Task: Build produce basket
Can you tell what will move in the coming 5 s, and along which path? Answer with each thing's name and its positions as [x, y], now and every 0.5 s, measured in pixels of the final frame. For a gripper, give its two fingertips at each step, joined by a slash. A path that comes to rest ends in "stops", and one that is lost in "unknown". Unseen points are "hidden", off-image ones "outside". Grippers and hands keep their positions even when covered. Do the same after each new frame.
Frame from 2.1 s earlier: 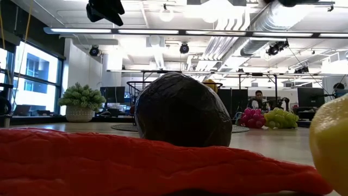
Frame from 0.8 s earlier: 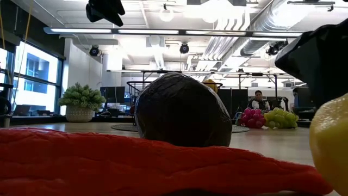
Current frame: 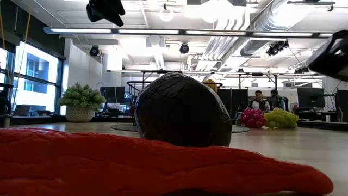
yellow lemon: hidden [308, 70] [235, 52] [195, 49] [183, 56] hidden hidden hidden hidden hidden hidden
robot's left gripper: [125, 28]/[127, 19] [126, 27]/[128, 18] [127, 27]/[129, 19] [127, 27]/[128, 19] [129, 29]/[132, 25] [128, 37]/[132, 35] [126, 41]/[131, 39] [127, 41]/[131, 39] [128, 41]/[132, 37] [115, 47]/[120, 41] [122, 26]/[123, 7]
robot's right gripper: outside outside/[341, 78] [226, 51]/[234, 60] [194, 46]/[201, 51] [181, 54]/[186, 59] [173, 74]/[178, 77] [174, 83]/[179, 85] [175, 76]/[182, 80] [178, 52]/[186, 60] [185, 38]/[195, 48] [189, 28]/[202, 42]

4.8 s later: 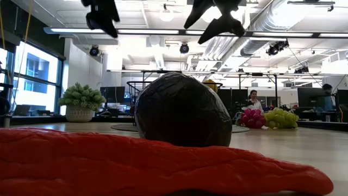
red chili pepper: [152, 167] [152, 167] [152, 167] [152, 167] [152, 167] [152, 167] [154, 162] [162, 136] [176, 75] [188, 31] [187, 23]
robot's left gripper: [118, 40]/[121, 27] [124, 12]/outside [127, 14]/outside [125, 49]/[118, 20] [129, 96]/[118, 73] [129, 142]/[114, 144] [119, 163]/[98, 183] [102, 176]/[88, 185] [125, 112]/[115, 111] [153, 57]/[150, 55] [169, 34]/[169, 33]
robot's right gripper: [187, 30]/[199, 42] [191, 27]/[204, 41] [194, 30]/[207, 44] [196, 31]/[208, 45] [198, 34]/[211, 47] [199, 35]/[212, 48] [201, 37]/[214, 49] [204, 40]/[217, 51] [206, 42]/[220, 52] [215, 53]/[230, 59] [220, 61]/[234, 64]

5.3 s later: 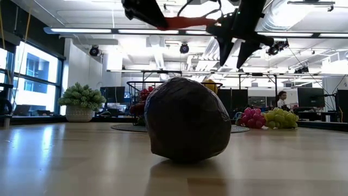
red chili pepper: [185, 23] [173, 48] [160, 73] [153, 86] [148, 90] [147, 94] [141, 97] [138, 98] stops
black wire basket: [175, 103] [175, 103] [175, 103] [175, 103] [175, 103] [175, 103] [170, 103] [166, 103] stops
robot's left gripper: [168, 31]/[170, 30] [160, 52]/[162, 51] [155, 74]/[158, 74] [144, 86]/[147, 86] [143, 88]/[145, 88] [141, 89]/[147, 88] [133, 91]/[139, 91] [136, 90]/[142, 89] [137, 74]/[142, 74] [115, 68]/[119, 69] [110, 77]/[116, 78]
robot's right gripper: [222, 65]/[236, 67] [231, 67]/[243, 68] [242, 71]/[252, 72] [247, 83]/[256, 84] [247, 93]/[255, 95] [246, 94]/[255, 96] [243, 94]/[254, 96] [241, 93]/[253, 96] [245, 110]/[258, 112] [248, 121]/[256, 122] [251, 116]/[252, 116]

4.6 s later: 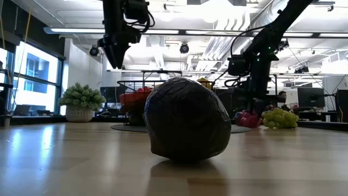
red grape bunch: [249, 119] [250, 114] [248, 99] [226, 72] [198, 44] [179, 52] [170, 76] [169, 83] [168, 86] stops
robot's left gripper: [114, 68]/[119, 69] [110, 79]/[117, 79] [116, 83]/[123, 83] [118, 82]/[125, 81] [121, 66]/[128, 64] [118, 56]/[125, 54] [118, 55]/[124, 53] [118, 55]/[124, 53] [119, 55]/[125, 53] [120, 54]/[125, 50] [120, 47]/[126, 41]
robot's right gripper: [248, 121]/[253, 121] [253, 113]/[253, 113] [250, 97]/[250, 97] [229, 73]/[229, 73] [199, 45]/[199, 45] [180, 51]/[181, 51] [174, 75]/[174, 75] [171, 79]/[173, 80] [167, 65]/[175, 70] [170, 52]/[177, 57] [192, 46]/[198, 51]

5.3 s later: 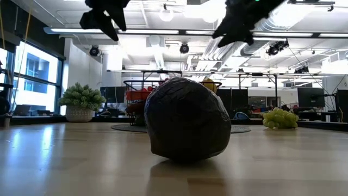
robot's left gripper: [120, 42]/[127, 35] [115, 34]/[125, 24] [128, 17]/[139, 2] [136, 8]/outside [137, 12]/outside [136, 11]/outside [148, 21]/[160, 2] [162, 21]/outside outside [194, 1]/outside [208, 53]/[175, 33]
robot's right gripper: [212, 39]/[216, 46] [240, 39]/[241, 48] [262, 37]/[259, 48] [275, 44]/[271, 54] [269, 41]/[264, 52] [268, 56]/[264, 66] [269, 63]/[266, 74] [269, 64]/[266, 74] [269, 64]/[266, 75] [269, 66]/[267, 76] [270, 67]/[267, 77]

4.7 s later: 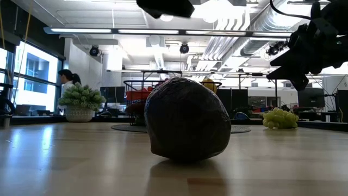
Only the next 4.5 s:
dark avocado: [187, 120] [187, 120] [187, 120] [188, 120] [194, 114] [208, 92] [208, 60] [192, 62] [183, 72] [181, 78]
robot's left gripper: [200, 24]/outside [211, 72]/[174, 56] [215, 85]/[178, 82] [220, 120]/[185, 132] [214, 123]/[200, 124] [222, 98]/[222, 92] [212, 61]/[219, 55] [191, 60]/[200, 57] [178, 69]/[187, 68] [178, 76]/[186, 76]
robot's right gripper: [270, 66]/[267, 77] [270, 67]/[267, 78] [270, 69]/[268, 79] [271, 70]/[268, 80] [271, 70]/[268, 80] [271, 70]/[268, 80] [272, 74]/[270, 84] [273, 75]/[270, 84] [271, 73]/[271, 86] [262, 65]/[264, 77]

